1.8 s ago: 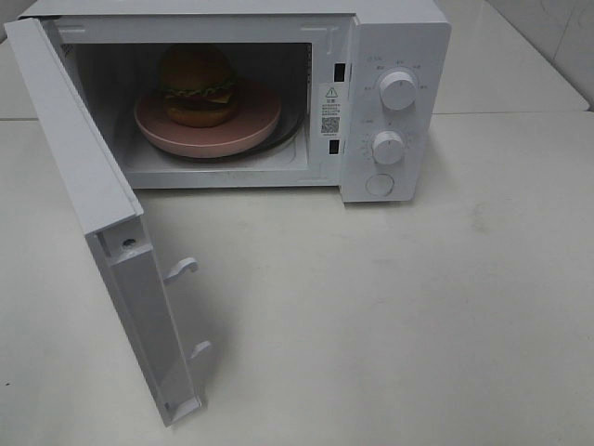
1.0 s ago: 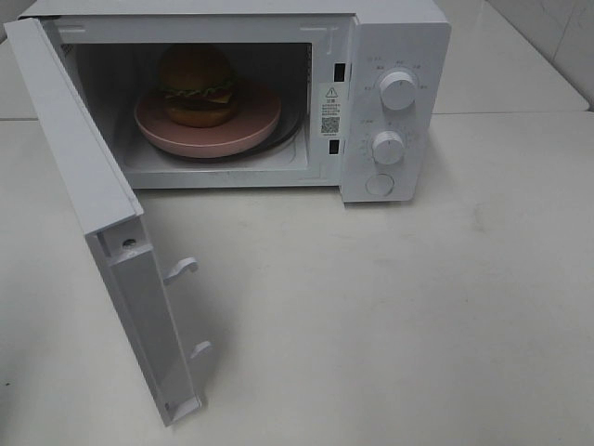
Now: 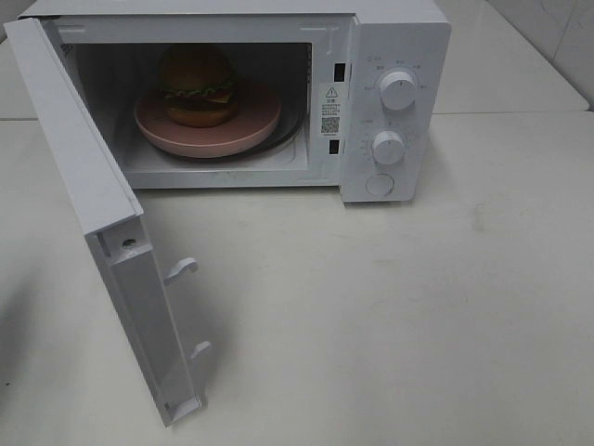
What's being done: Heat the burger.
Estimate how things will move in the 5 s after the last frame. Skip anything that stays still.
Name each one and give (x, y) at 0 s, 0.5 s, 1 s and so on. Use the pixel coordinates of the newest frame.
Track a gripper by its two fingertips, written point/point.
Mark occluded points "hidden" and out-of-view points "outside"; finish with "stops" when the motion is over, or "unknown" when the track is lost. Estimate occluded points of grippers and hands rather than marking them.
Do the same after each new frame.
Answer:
white microwave door: (102, 214) (102, 214) (130, 198) (171, 167) (180, 142) (189, 116) stops
left gripper: outside (1, 169)/(4, 179) (87, 184)/(92, 193) (139, 160)/(146, 168) (192, 122)/(200, 128) (245, 85)/(255, 87) (262, 86)/(272, 89) (276, 100)/(286, 104) (257, 197)/(265, 203) (175, 271)/(169, 286) outside

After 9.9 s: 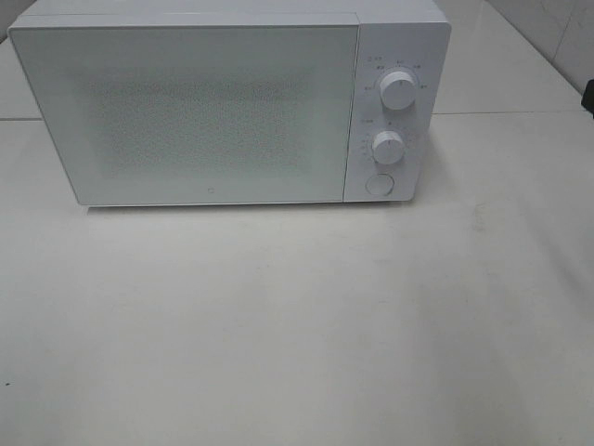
right gripper: (584, 100)/(592, 87) (493, 131)/(531, 130) (449, 157)/(484, 168) (409, 173)/(449, 177) (370, 159)/(416, 159) (367, 144)/(411, 145) (353, 145)/(401, 145) (364, 145)/(401, 145) (372, 145)/(402, 146) (374, 142)/(401, 149) (377, 138)/(398, 156)

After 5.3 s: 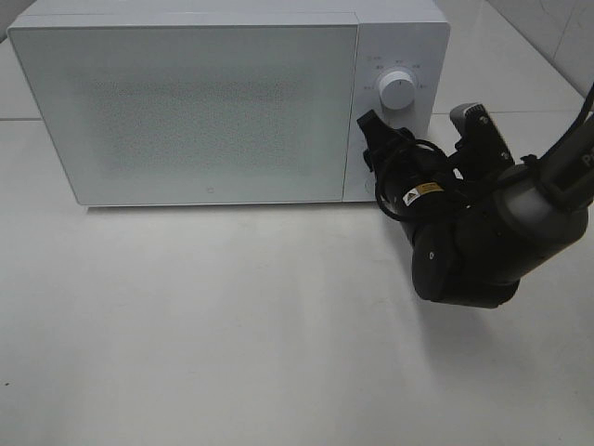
right gripper: (380, 136)/(395, 160) (384, 135)/(391, 161) (389, 134)/(387, 161) (392, 132)/(383, 162) (392, 132)/(381, 163) (389, 136)/(384, 172) (383, 147)/(389, 196) (370, 165)/(370, 198) (384, 222)/(387, 202) (442, 288)/(439, 267) outside

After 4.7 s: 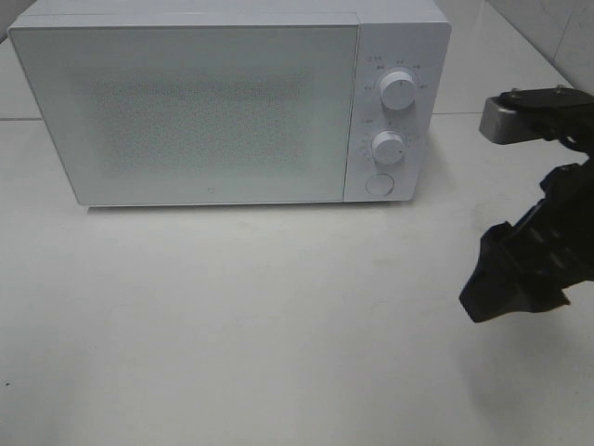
right gripper: (473, 316)/(464, 296) outside outside outside outside outside (554, 114)/(559, 100) (525, 115)/(531, 100) (482, 125)/(500, 115) (433, 159)/(458, 158) (398, 187)/(422, 192)

